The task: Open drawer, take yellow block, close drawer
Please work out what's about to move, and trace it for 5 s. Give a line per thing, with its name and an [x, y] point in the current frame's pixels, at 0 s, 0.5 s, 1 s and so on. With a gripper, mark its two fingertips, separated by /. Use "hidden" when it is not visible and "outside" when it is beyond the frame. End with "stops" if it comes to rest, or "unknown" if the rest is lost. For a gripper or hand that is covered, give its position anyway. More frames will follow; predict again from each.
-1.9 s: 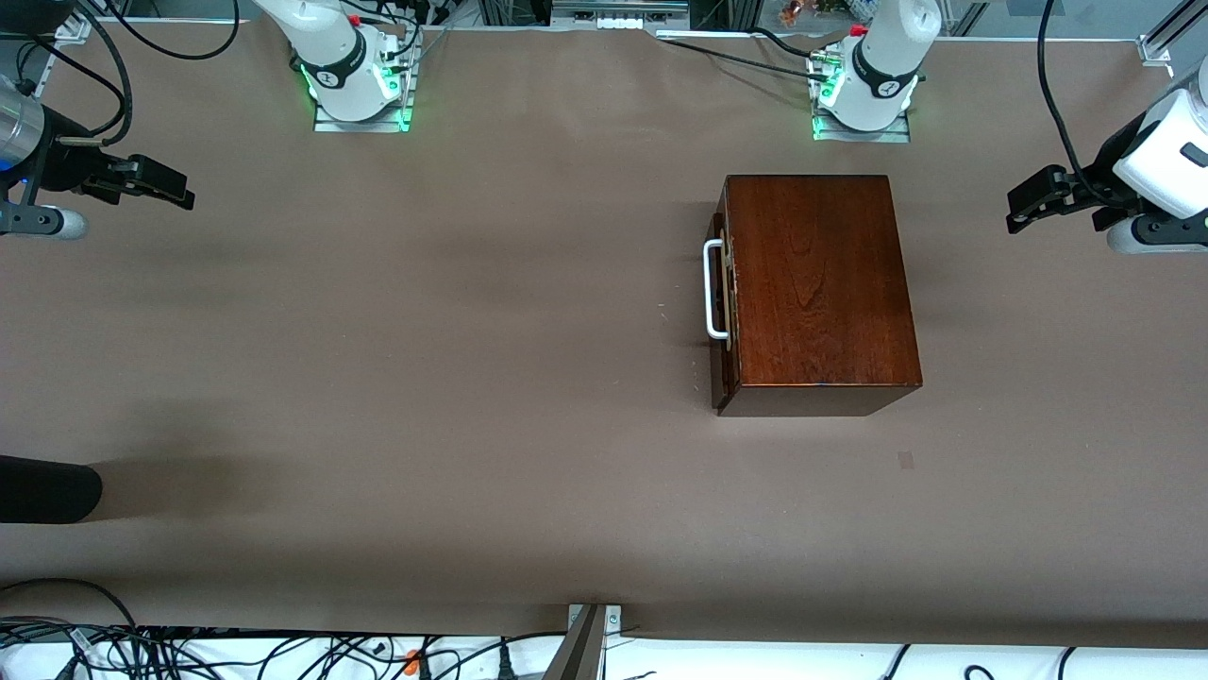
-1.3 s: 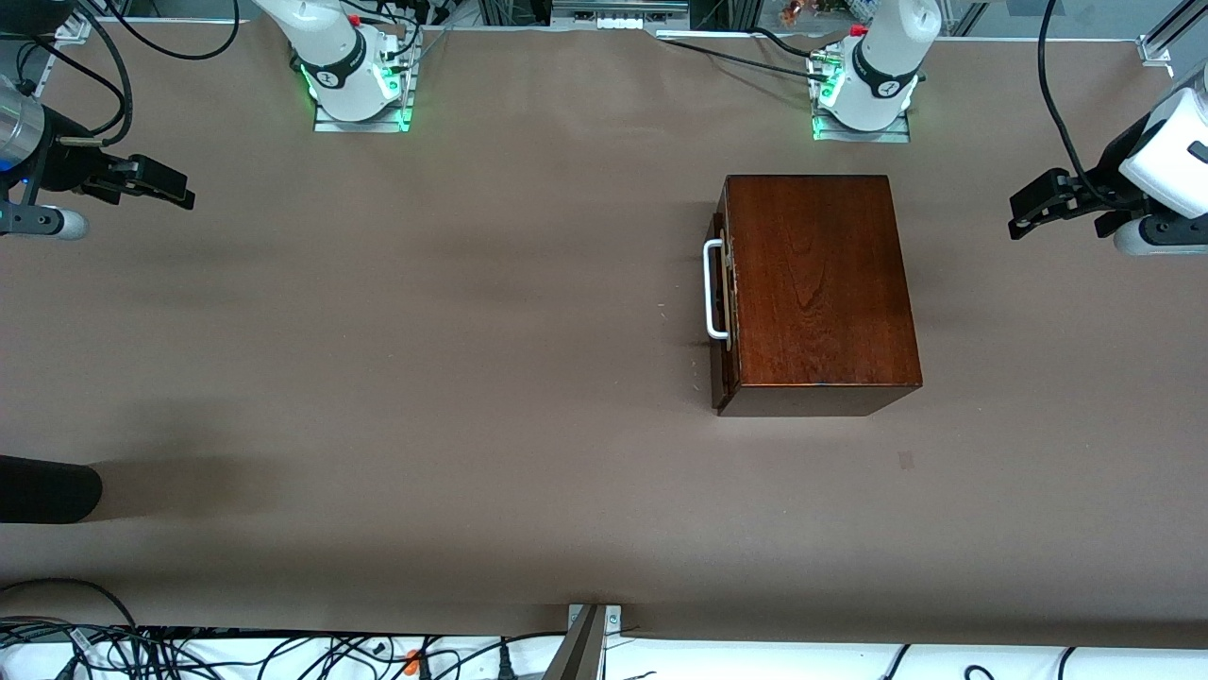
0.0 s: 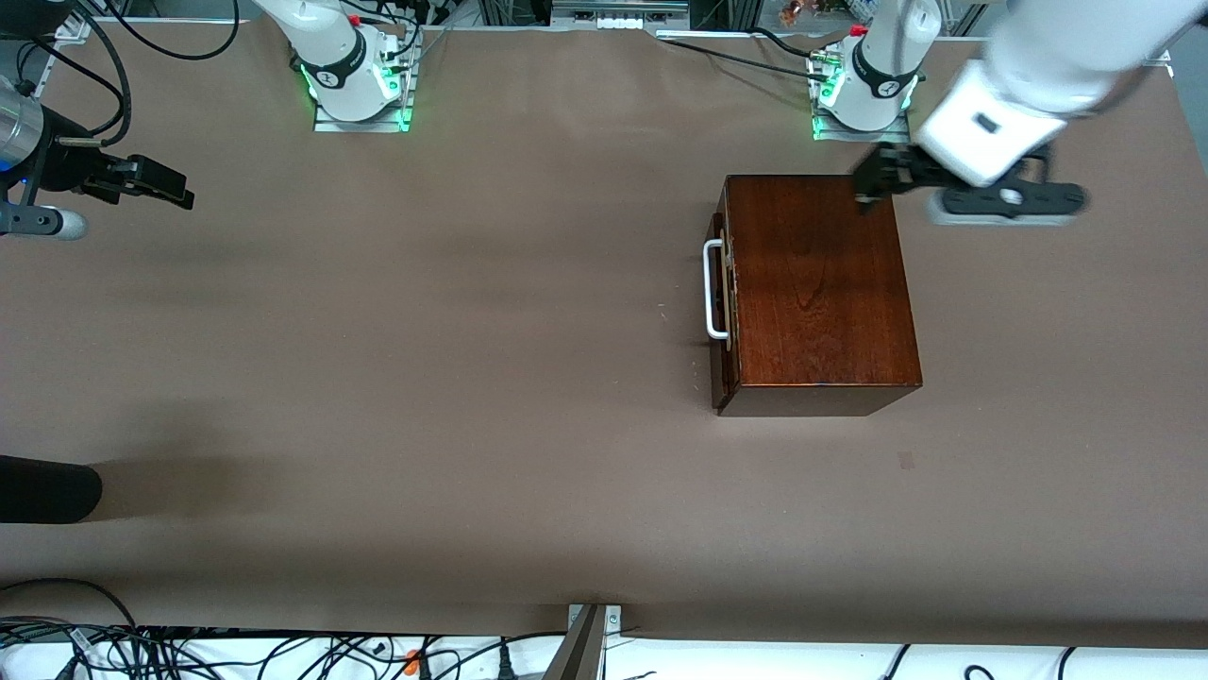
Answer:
wooden drawer with white handle: [806, 293] [806, 293] [806, 293] [806, 293] [806, 293] [804, 293] [794, 293] [773, 293] [750, 294] [738, 295] [731, 295]
yellow block: hidden hidden hidden hidden hidden hidden hidden [727, 264] [714, 264] [701, 265] [694, 266]
robot's left gripper: [866, 207]/[943, 209] [712, 196]/[782, 187] [663, 214]/[728, 206] [651, 259]/[707, 256] [660, 284]/[712, 281] [663, 291]/[713, 288] [652, 288]/[701, 286] [628, 289]/[677, 287] [604, 289]/[653, 287] [588, 293]/[637, 292] [584, 293]/[633, 292]

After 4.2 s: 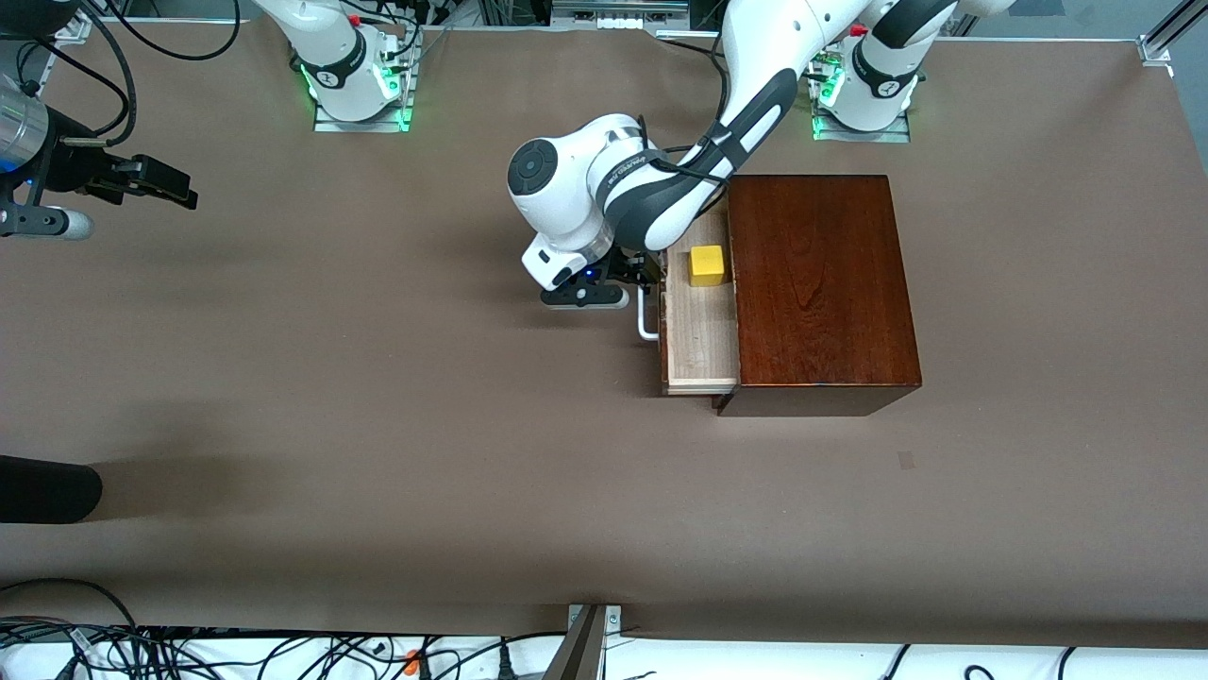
robot's left gripper: [596, 290]/[645, 289] [587, 293]/[637, 292] [579, 293]/[629, 292] [573, 292]/[623, 291] [572, 264]/[628, 265] [702, 234]/[774, 240] [920, 213]/[999, 218] [999, 220]/[1079, 225] [1012, 218]/[1093, 222] stops
robot's right gripper: [124, 198]/[191, 202] [124, 198]/[191, 202] [124, 198]/[191, 202] [124, 198]/[191, 202] [124, 198]/[192, 202] [131, 199]/[199, 202] [255, 236]/[320, 223] [463, 255]/[515, 215] [636, 230]/[658, 179] [681, 265]/[688, 216] [688, 293]/[691, 247]

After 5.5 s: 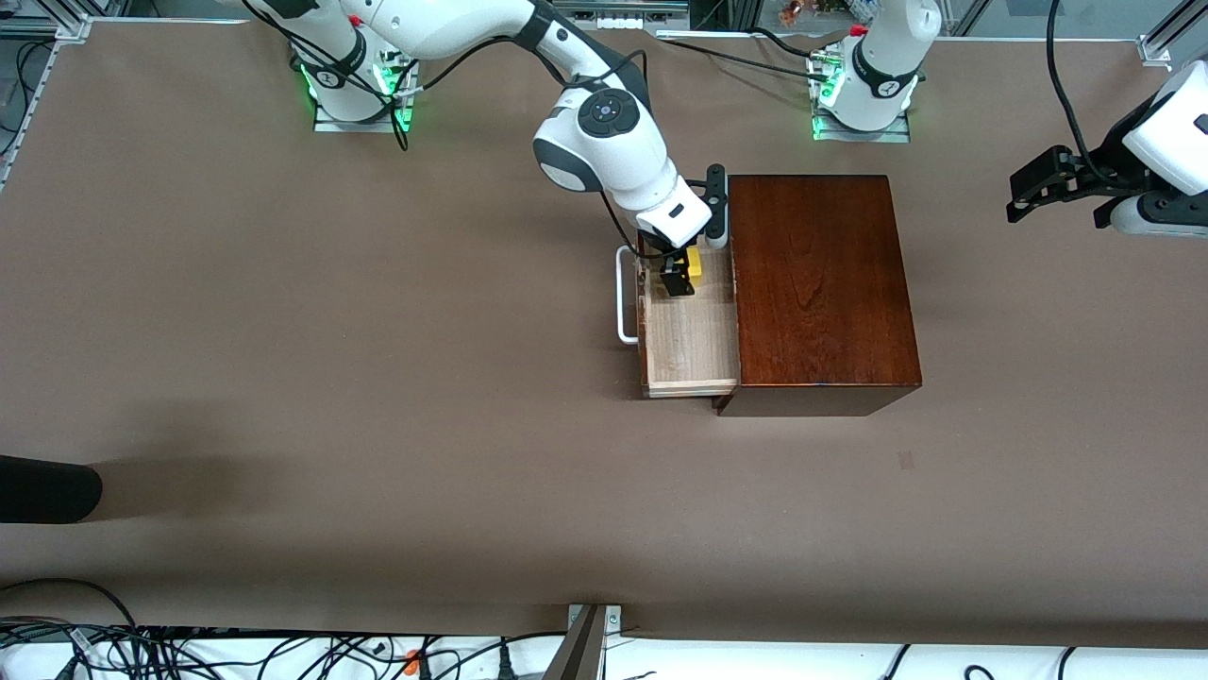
wooden drawer with white handle: [721, 295] [721, 295] [721, 295] [721, 295] [721, 295] [721, 295] [721, 295] [721, 295] [722, 295] [737, 295] [752, 295]
yellow block: [683, 266] [683, 266] [680, 250] [509, 290] [333, 333] [254, 359] [267, 368] stops
robot's left gripper: [1012, 213]/[1094, 219] [1012, 210]/[1094, 215] [1014, 209]/[1095, 214] [1001, 207]/[1080, 214] [955, 204]/[1028, 220] [754, 189]/[820, 228] [613, 195]/[626, 250] [614, 252]/[607, 301] [616, 260]/[610, 309] [634, 264]/[630, 314] [652, 265]/[651, 316]
robot's right gripper: [689, 293]/[691, 247] [690, 287]/[690, 258] [684, 270]/[688, 242] [566, 278]/[585, 246] [312, 361]/[347, 341] [205, 377]/[236, 373] [253, 374]/[279, 375] [231, 369]/[276, 367] [151, 330]/[211, 321] [67, 260]/[141, 256] [60, 263]/[130, 264]

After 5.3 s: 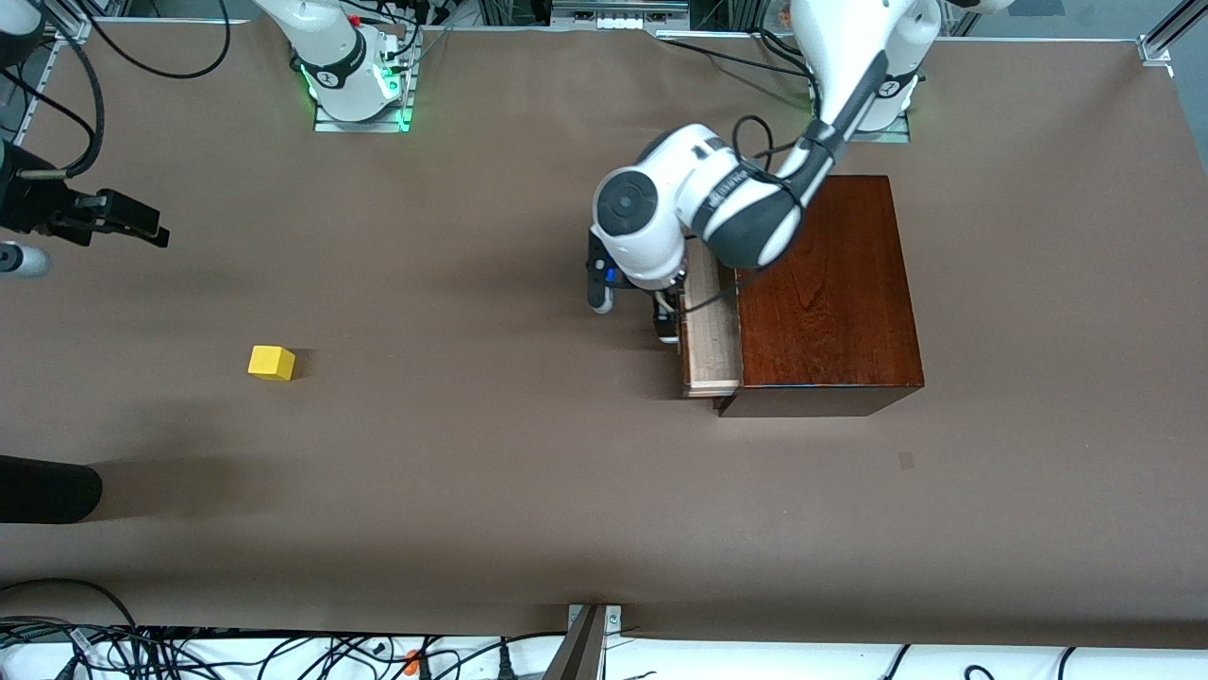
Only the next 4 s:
wooden drawer with white handle: [761, 295] [779, 295] [797, 295] stops
robot's left gripper: [672, 269]/[672, 322] [725, 281]/[726, 335] [722, 281]/[725, 335] [675, 276]/[697, 329] [736, 238]/[792, 282] [876, 235]/[956, 265] [974, 234]/[1060, 240] [1011, 233]/[1095, 237] [1011, 231]/[1094, 234]

